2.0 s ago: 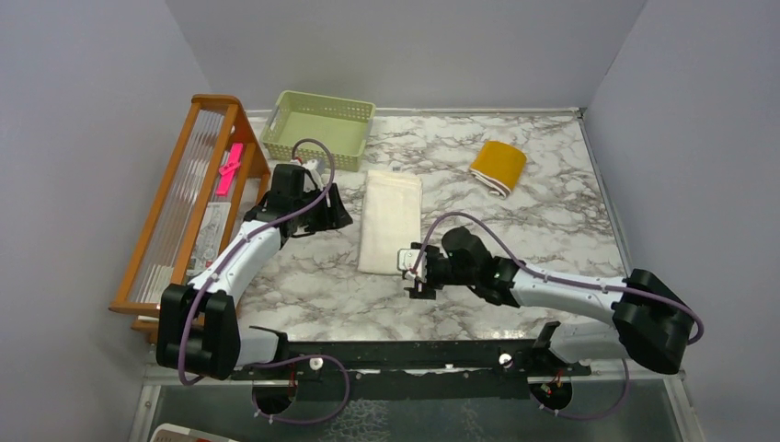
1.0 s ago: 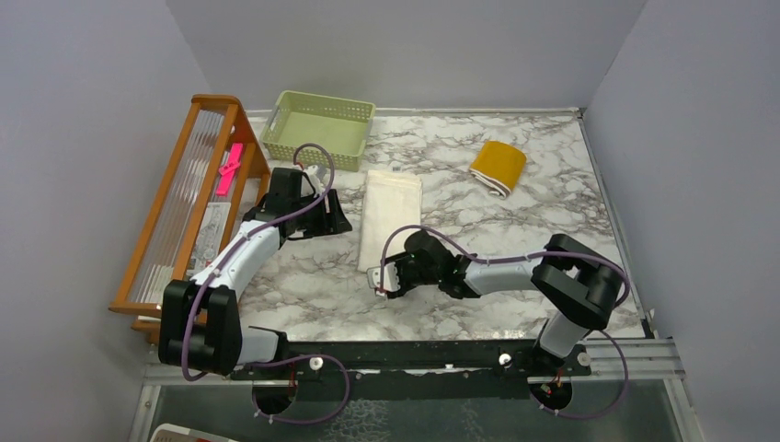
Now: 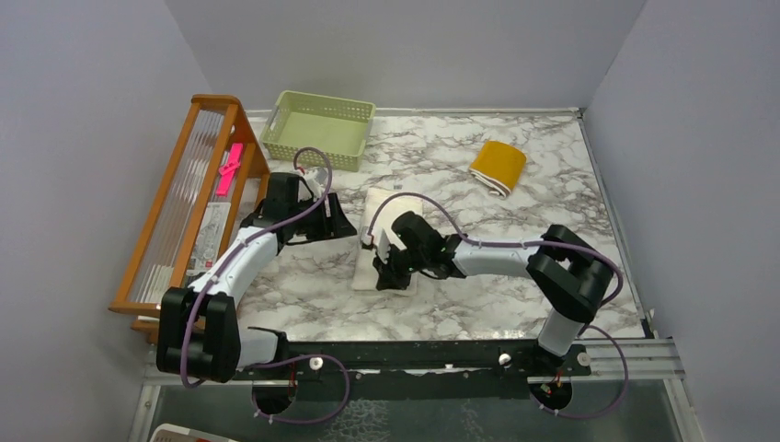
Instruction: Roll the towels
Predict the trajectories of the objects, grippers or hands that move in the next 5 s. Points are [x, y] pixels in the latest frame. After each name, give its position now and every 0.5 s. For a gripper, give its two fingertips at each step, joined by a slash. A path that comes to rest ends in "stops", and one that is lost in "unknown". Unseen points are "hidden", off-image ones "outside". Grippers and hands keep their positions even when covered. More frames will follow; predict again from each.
robot's left gripper: [340, 233]/[356, 231] [345, 238]/[359, 235] [359, 257]/[365, 255] [370, 263]/[370, 263] [363, 267]/[363, 267] stops
robot's right gripper: [378, 286]/[378, 284] [376, 273]/[377, 273] [377, 274]/[378, 274] [377, 274]/[378, 274] [377, 265]/[383, 264] [367, 274]/[368, 273] [386, 281]/[387, 281] [394, 282]/[398, 279] [378, 295]/[382, 268] [382, 291]/[380, 271] [374, 279]/[374, 266]

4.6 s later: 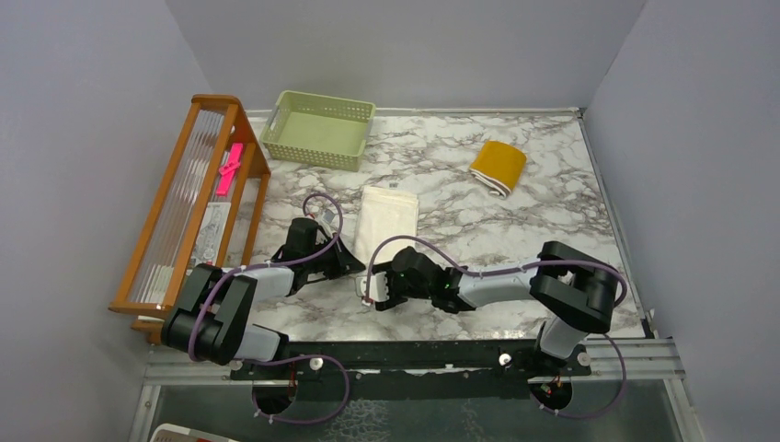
robot's left gripper: [363, 266]/[363, 266] [363, 266]/[363, 266] [347, 247]/[357, 243] [338, 248]/[349, 244] [350, 252]/[359, 248] [362, 255]/[370, 250] stops
robot's right gripper: [380, 290]/[377, 270] [373, 274]/[373, 268] [369, 278]/[370, 276] [371, 251]/[372, 250] [379, 267]/[379, 267] [378, 263]/[378, 264] [377, 255]/[383, 258] [387, 250]/[402, 222] [384, 289]/[381, 259] [379, 274]/[376, 258] [376, 263]/[376, 261]

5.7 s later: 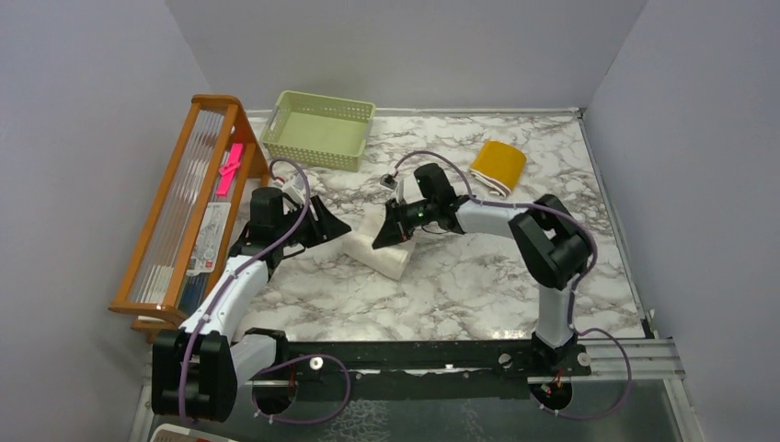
white towel: [379, 248] [378, 252] [379, 259] [384, 268] [386, 262] [384, 255] [380, 250] [381, 246] [385, 244] [389, 241] [392, 238]
robot's left gripper: [340, 231]/[351, 227] [356, 245]/[367, 242] [361, 224]/[370, 221] [380, 238]/[380, 238] [389, 239]/[389, 239] [383, 223]/[383, 223] [373, 222]/[373, 222] [346, 194]/[351, 191] [359, 261]/[361, 260] [365, 255]/[367, 254] [368, 253]/[370, 252]
robot's right gripper: [373, 247]/[373, 247] [373, 263]/[374, 263] [378, 261]/[378, 261] [385, 268]/[385, 267] [386, 266]/[386, 265] [376, 257]/[377, 256] [376, 272]/[376, 272] [375, 270]/[375, 270] [376, 268]/[377, 269] [370, 254]/[383, 252] [378, 283]/[382, 251]

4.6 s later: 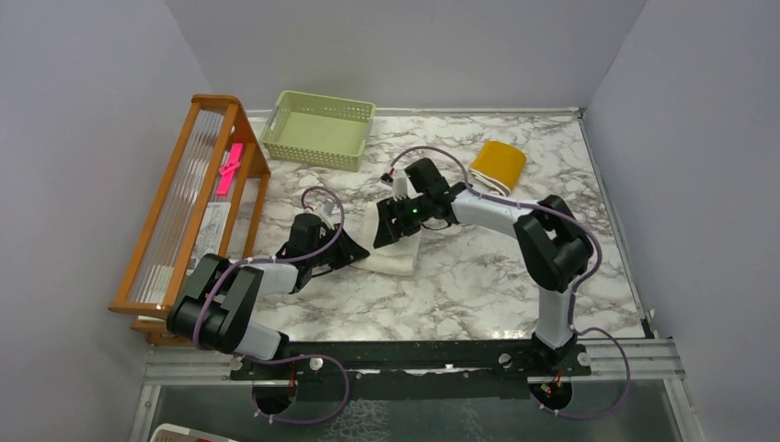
white towel: [390, 241] [392, 238] [392, 238] [392, 238] [389, 247] stops
robot's left gripper: [367, 254]/[369, 253] [368, 253]/[370, 252] [369, 253]/[369, 253] [366, 251]/[366, 251] [343, 228]/[343, 228] [346, 243]/[359, 239] [367, 248]/[378, 244] [374, 250]/[384, 246] [376, 252]/[376, 252] stops
robot's right gripper: [374, 246]/[388, 240] [380, 287]/[381, 255] [379, 276]/[378, 258] [379, 263]/[379, 261] [382, 259]/[383, 257] [384, 263]/[384, 263] [384, 264]/[385, 264] [385, 259]/[387, 260] [387, 234]/[401, 220] [378, 283]/[385, 254] [385, 281]/[388, 263]

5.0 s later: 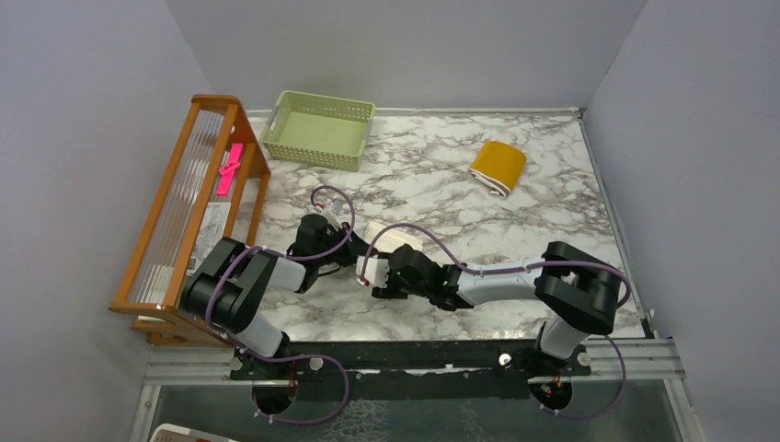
white towel: [390, 252] [384, 247] [372, 244] [376, 248] [381, 252] [381, 253] [386, 253] [387, 248] [385, 243] stops
robot's left gripper: [376, 252]/[376, 252] [355, 244]/[355, 244] [348, 258]/[348, 258] [357, 259]/[357, 259] [351, 255]/[374, 248] [371, 250]/[371, 250] [377, 240]/[377, 240] [379, 236]/[379, 236] [379, 235]/[379, 235] [345, 240]/[366, 229] [352, 242]/[370, 228]
robot's right gripper: [385, 281]/[388, 263] [379, 266]/[380, 263] [372, 256]/[373, 255] [373, 263]/[373, 263] [378, 260]/[378, 261] [379, 259]/[380, 260] [381, 246]/[387, 244] [377, 253]/[385, 238] [380, 246]/[383, 241] [381, 237]/[382, 236] [373, 243]/[374, 243]

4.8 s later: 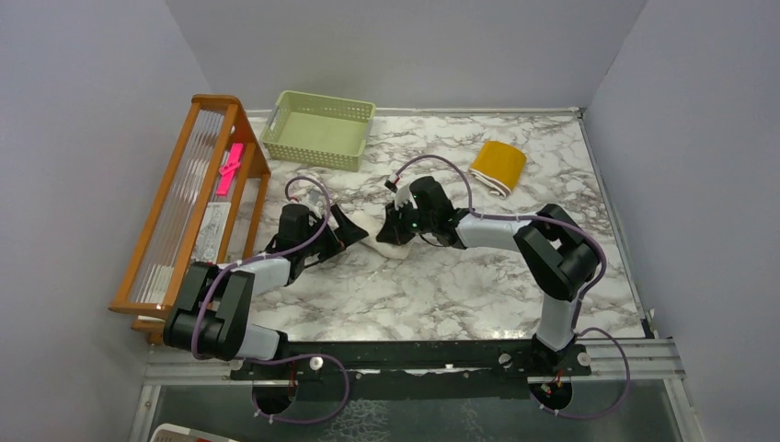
white towel: [381, 237] [381, 245] [371, 216] [352, 162] [339, 129] [345, 133] [363, 146] [367, 152] [359, 150] stops
green plastic basket: [318, 129] [318, 129] [318, 129] [318, 129] [319, 130] [322, 133] [337, 142] stops
robot's left gripper: [347, 246]/[368, 233] [361, 236]/[372, 224] [366, 198]/[371, 193] [342, 88]/[351, 87] [326, 112]/[335, 113] [340, 123]/[346, 124] [367, 143]/[371, 143] [367, 143]/[383, 142] [325, 134]/[343, 129] [321, 131]/[327, 130] [323, 148]/[323, 148]
robot's right gripper: [377, 239]/[378, 239] [373, 245]/[374, 244] [388, 218]/[402, 207] [403, 222]/[417, 209] [406, 232]/[419, 217] [408, 238]/[421, 223] [408, 242]/[419, 227] [408, 243]/[419, 228] [405, 238]/[421, 220] [401, 231]/[419, 215] [400, 232]/[417, 216]

